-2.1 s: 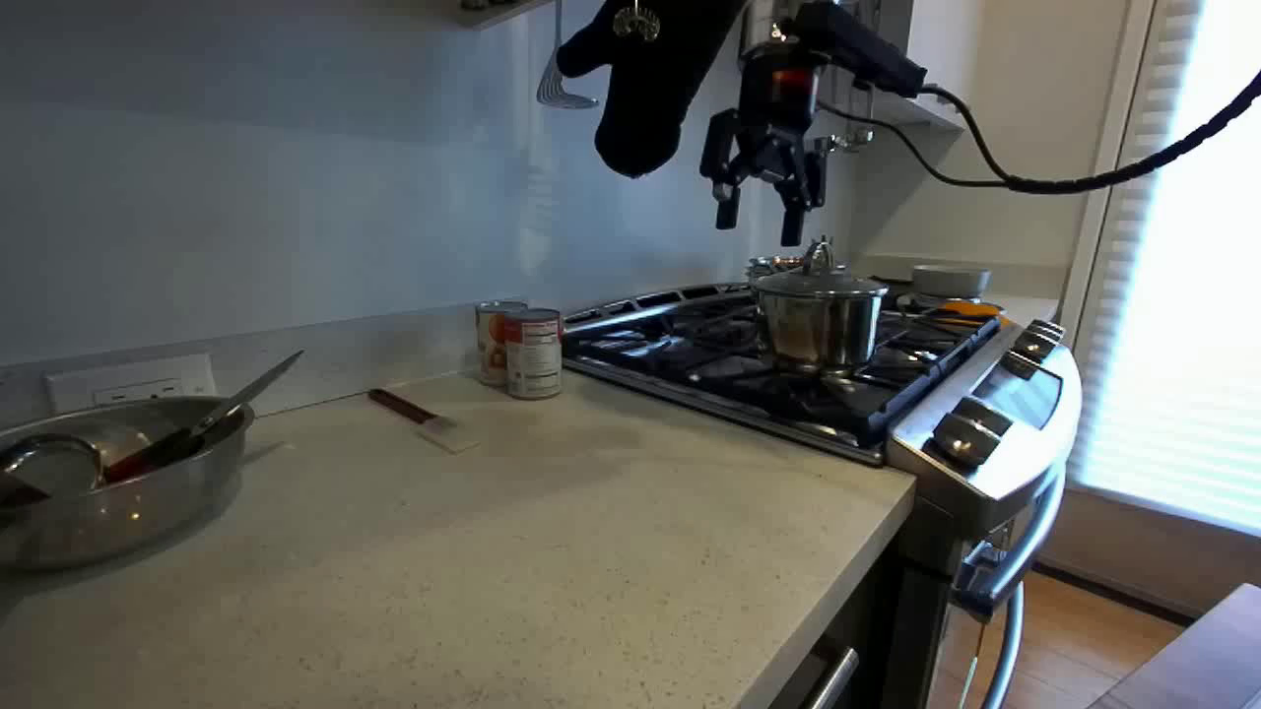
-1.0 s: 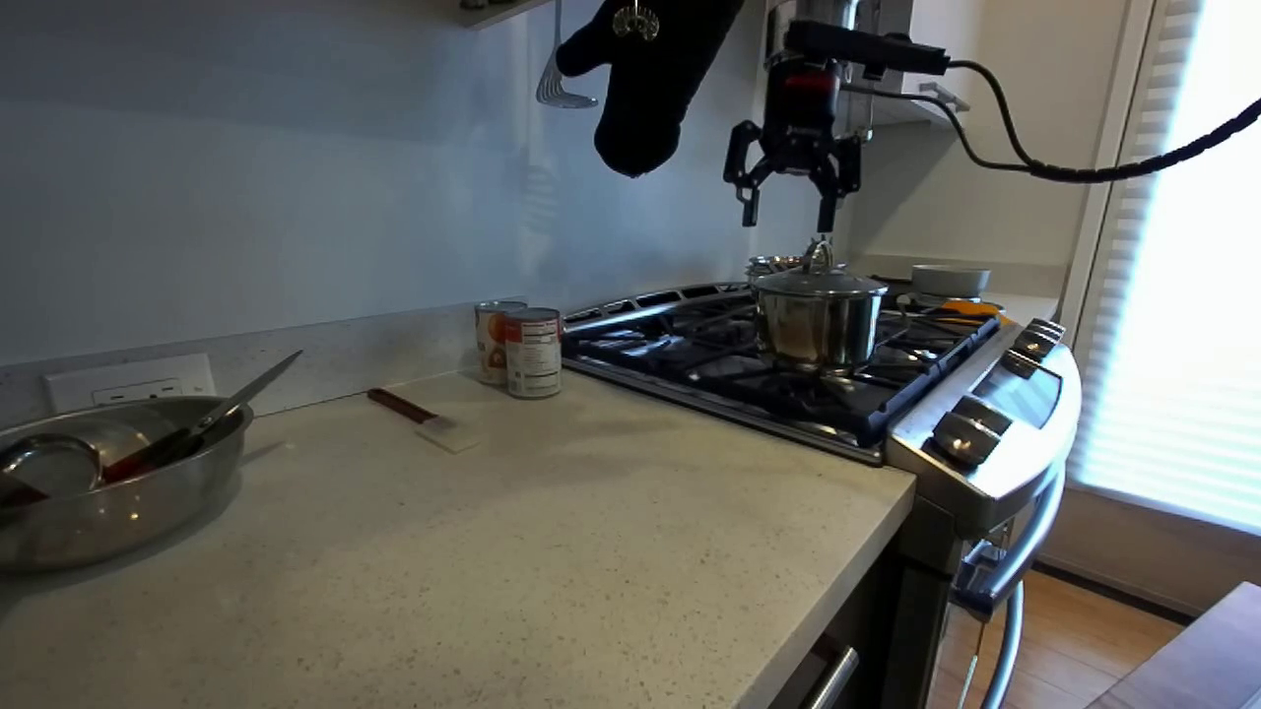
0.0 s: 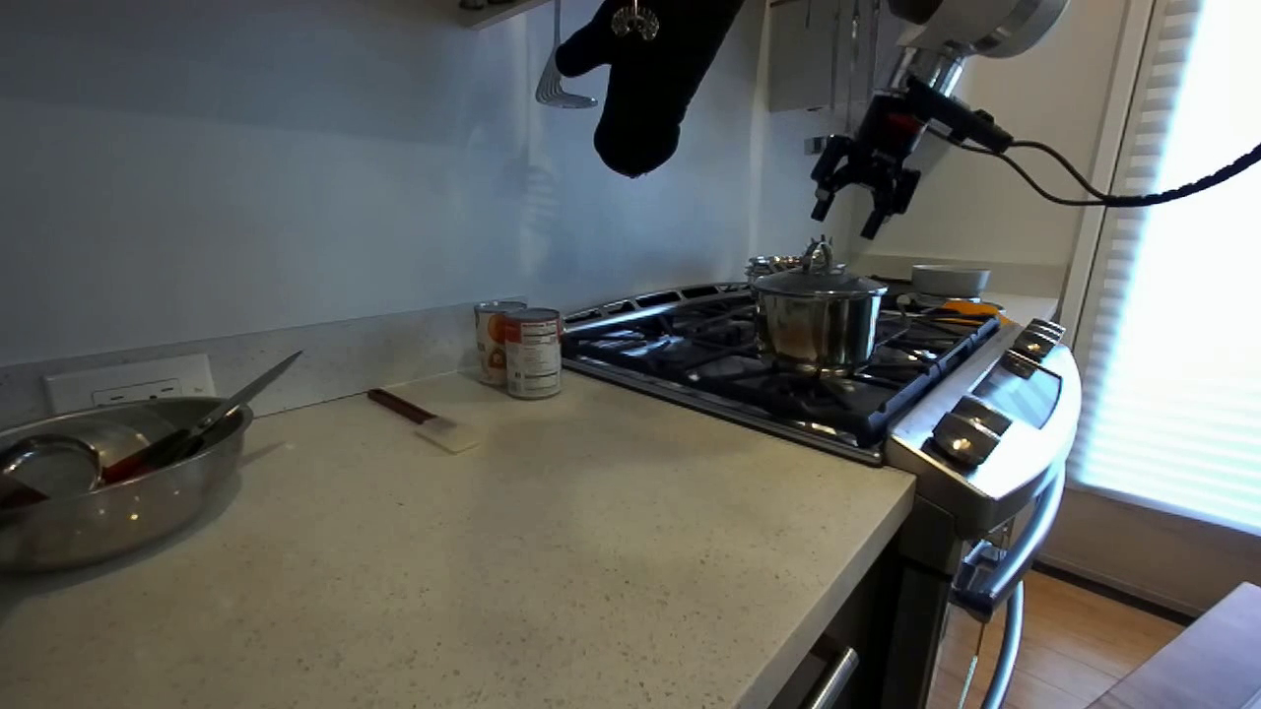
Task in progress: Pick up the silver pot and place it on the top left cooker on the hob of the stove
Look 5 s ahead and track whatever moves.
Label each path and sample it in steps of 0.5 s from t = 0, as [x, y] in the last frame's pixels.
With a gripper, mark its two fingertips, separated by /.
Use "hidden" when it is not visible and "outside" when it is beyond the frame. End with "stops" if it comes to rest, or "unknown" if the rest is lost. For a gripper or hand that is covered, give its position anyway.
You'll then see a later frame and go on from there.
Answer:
gripper: [865, 239]/[819, 224] [859, 267]/[825, 239] [857, 266]/[823, 237] [850, 263]/[821, 226] [832, 271]/[814, 226] [805, 291]/[793, 245] [796, 297]/[791, 249] [789, 303]/[784, 255] [784, 305]/[785, 255] [786, 289]/[790, 259] [784, 288]/[788, 262]

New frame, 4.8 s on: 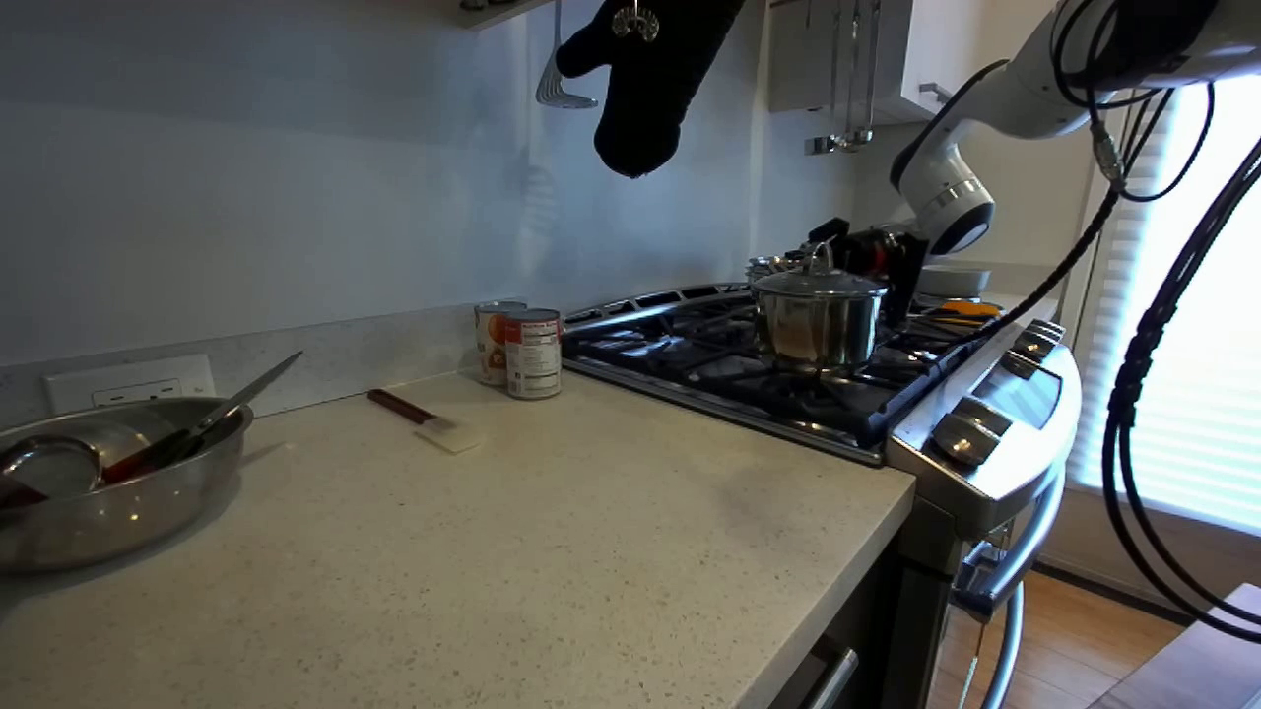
silver pot with glass lid: [818, 315] [819, 314] [820, 313] [821, 313] [822, 313] [822, 310] [811, 301] [780, 280] [748, 264] [727, 266] [725, 278]
gripper: [785, 288]/[789, 261] [780, 287]/[784, 263] [779, 282]/[782, 266] [778, 275]/[779, 268] [777, 272]/[778, 270] [777, 273]/[778, 270] [775, 273]/[776, 270] [769, 265]/[769, 262] [761, 243]/[762, 240] [752, 243]/[752, 241] [753, 255]/[753, 252]

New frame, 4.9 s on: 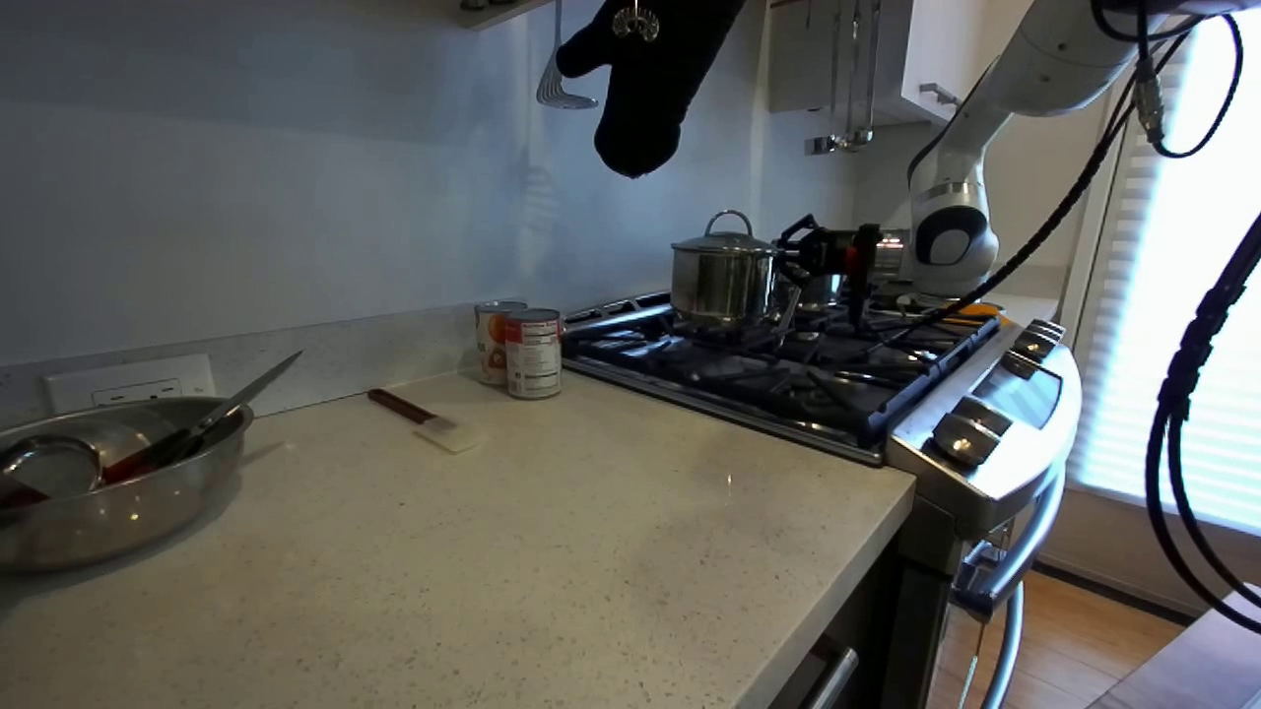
silver pot with glass lid: [725, 276] [727, 292] [724, 294] [717, 292] [705, 281] [686, 265] [674, 271] [676, 278] [675, 287] stops
gripper: [753, 255]/[753, 252] [753, 265]/[753, 262] [753, 270]/[753, 268] [752, 264]/[752, 261] [750, 258]/[750, 256] [734, 246]/[734, 243] [724, 254]/[724, 251] [727, 255]/[727, 252] [722, 263]/[721, 261] [723, 265]/[723, 263] [723, 267]/[721, 243]

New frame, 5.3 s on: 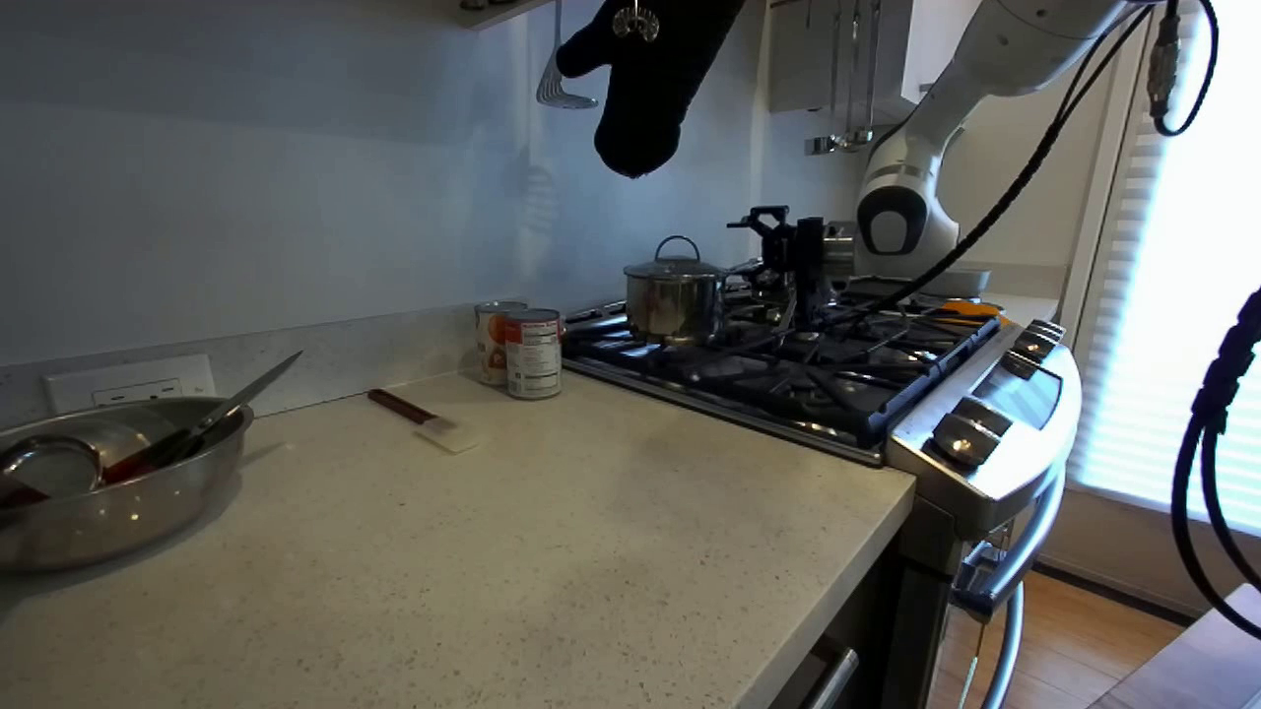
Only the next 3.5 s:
gripper: [728, 272]/[726, 229] [735, 272]/[731, 225] [752, 286]/[738, 242] [759, 289]/[742, 245] [792, 294]/[778, 243] [842, 301]/[820, 255] [836, 246]/[794, 212] [836, 244]/[794, 210]

